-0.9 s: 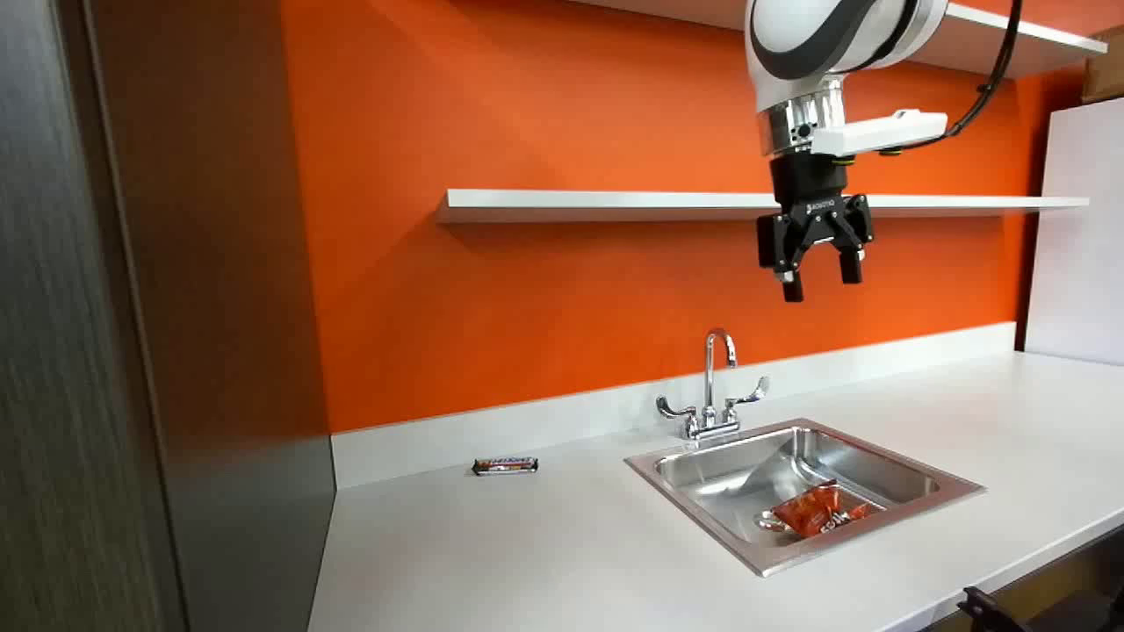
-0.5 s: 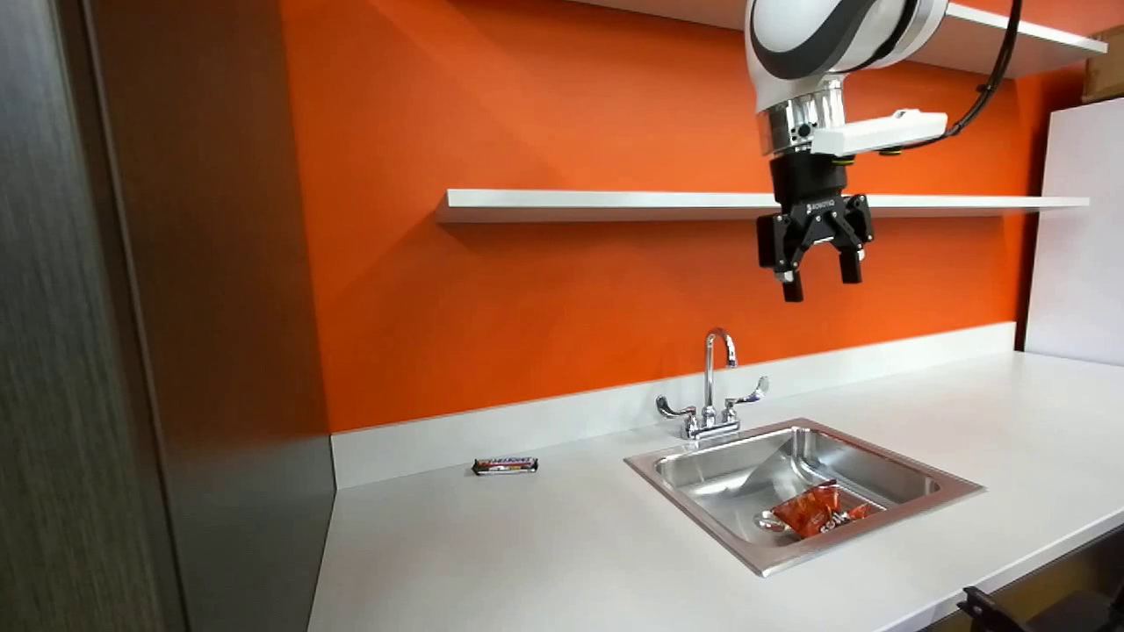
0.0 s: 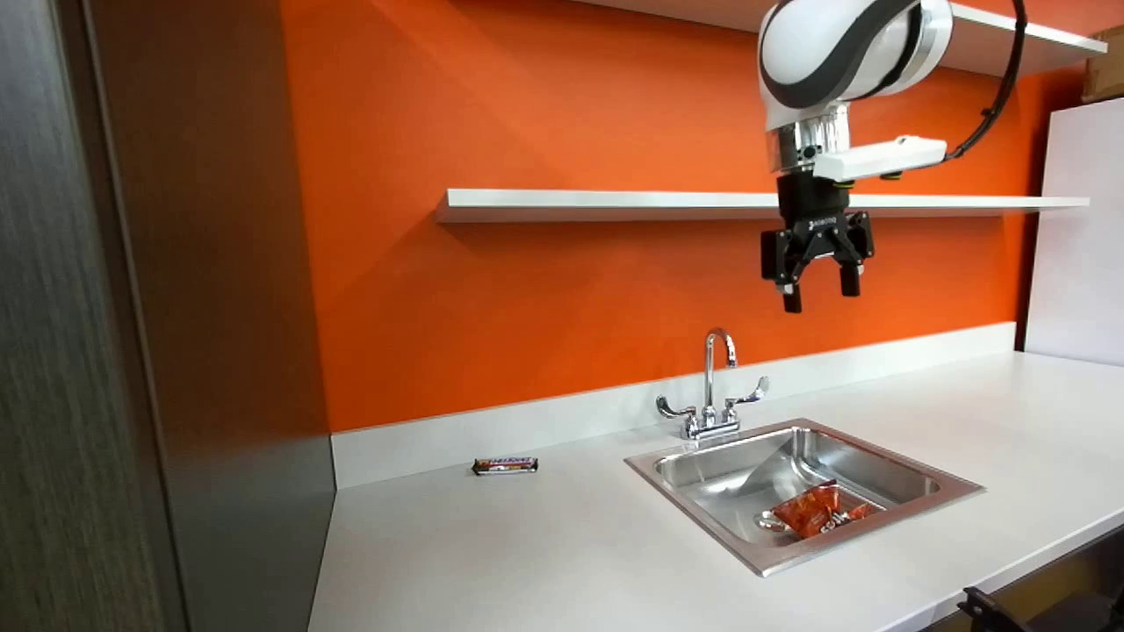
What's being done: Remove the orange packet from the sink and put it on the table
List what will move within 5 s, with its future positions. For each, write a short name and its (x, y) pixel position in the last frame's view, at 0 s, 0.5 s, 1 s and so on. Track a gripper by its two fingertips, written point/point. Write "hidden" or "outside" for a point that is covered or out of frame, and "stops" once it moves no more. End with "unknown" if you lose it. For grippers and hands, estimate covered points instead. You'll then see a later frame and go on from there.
gripper: (847, 295)/(797, 311) (861, 337)/(811, 349) (865, 386)/(818, 398) (871, 435)/(825, 448) (876, 460)/(833, 476) (869, 476)/(828, 494) (850, 486)/(814, 506) (840, 501)/(806, 523) (842, 508)/(808, 530) (837, 521)/(823, 531) (831, 525)/(830, 525)

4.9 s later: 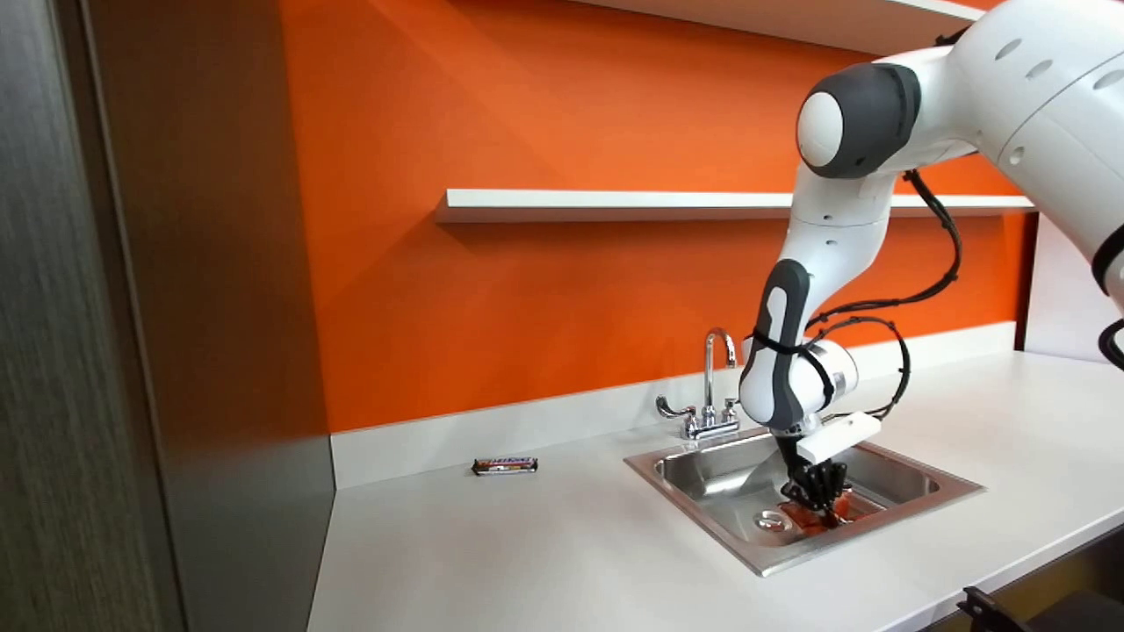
orange chip packet: (824, 516) (815, 501) (796, 472) (773, 445) (726, 455) (681, 466) (667, 480) (654, 494) (645, 503) stops
gripper: (831, 525)/(831, 525) (818, 506)/(818, 506) (800, 471)/(800, 471) (777, 442)/(776, 442) (733, 432)/(733, 432) (682, 460)/(682, 460) (657, 495)/(656, 495) (647, 507)/(641, 514) (647, 479)/(624, 503) (647, 442)/(617, 470) (673, 412)/(632, 437)

